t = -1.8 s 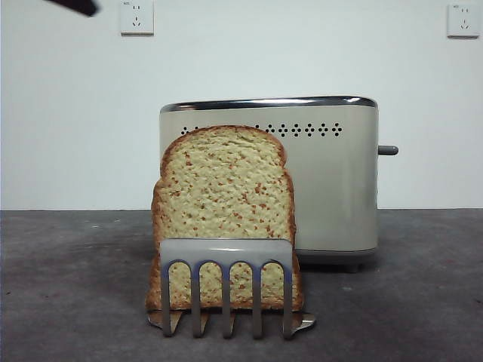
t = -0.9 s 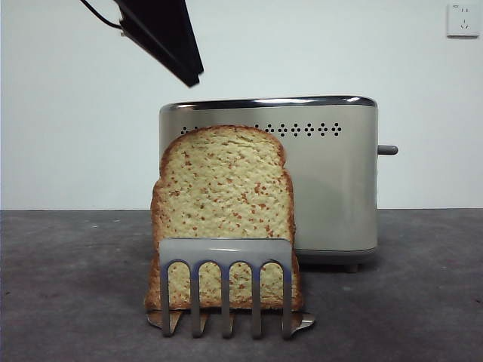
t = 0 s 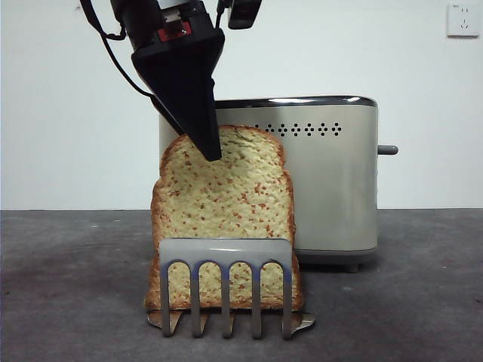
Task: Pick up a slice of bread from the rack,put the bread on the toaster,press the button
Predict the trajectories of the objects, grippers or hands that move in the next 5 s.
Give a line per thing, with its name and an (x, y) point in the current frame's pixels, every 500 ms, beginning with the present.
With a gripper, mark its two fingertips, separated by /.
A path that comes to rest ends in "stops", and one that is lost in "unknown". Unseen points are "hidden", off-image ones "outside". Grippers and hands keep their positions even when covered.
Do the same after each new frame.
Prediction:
slice of bread: (224, 219) (223, 217) (213, 145) (213, 44) (236, 21) (257, 33) (263, 44) (261, 74) (266, 111) (264, 117) (261, 116)
left gripper: (214, 158)/(207, 154) (222, 160)/(217, 156) (205, 88)/(202, 86) outside outside outside (253, 9)/(251, 8) (255, 45)/(252, 44) (262, 84)/(259, 82) outside outside

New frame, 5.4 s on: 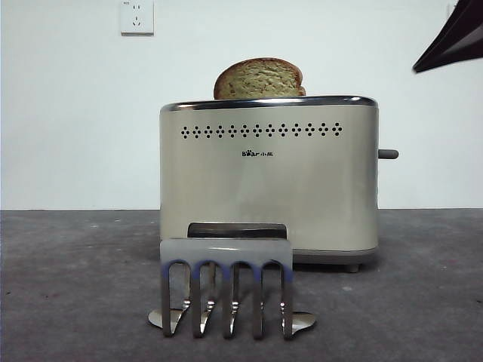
slice of bread: (261, 116) (261, 116) (261, 122) (261, 138) (261, 152) (261, 154) (261, 154) (261, 155) (261, 154) (261, 144) (260, 118)
gray toaster lever: (388, 154) (388, 154) (388, 160) (388, 177) (387, 196) (387, 198) (387, 199) (387, 200) (387, 198) (387, 179) (388, 156)
right gripper: (414, 68)/(416, 72) (384, 135)/(386, 138) (383, 151)/(386, 154) (385, 167)/(388, 171) (382, 186)/(385, 190) (383, 188)/(386, 192) (382, 189)/(385, 193) (381, 190)/(384, 194) (379, 188)/(382, 192) (390, 168)/(394, 172) (394, 130)/(397, 133)

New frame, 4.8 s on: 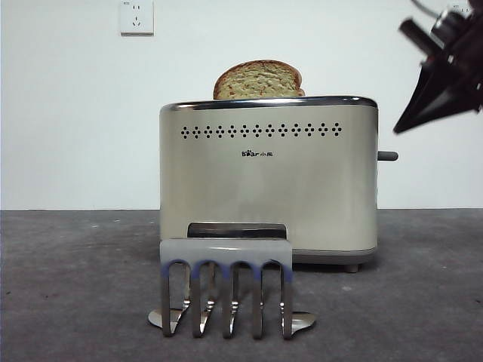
right gripper: (394, 130)/(397, 133) outside outside outside outside (462, 38)/(466, 40) (457, 34)/(461, 37) (457, 34)/(460, 36) (457, 35)/(460, 37) (457, 34)/(460, 36) outside

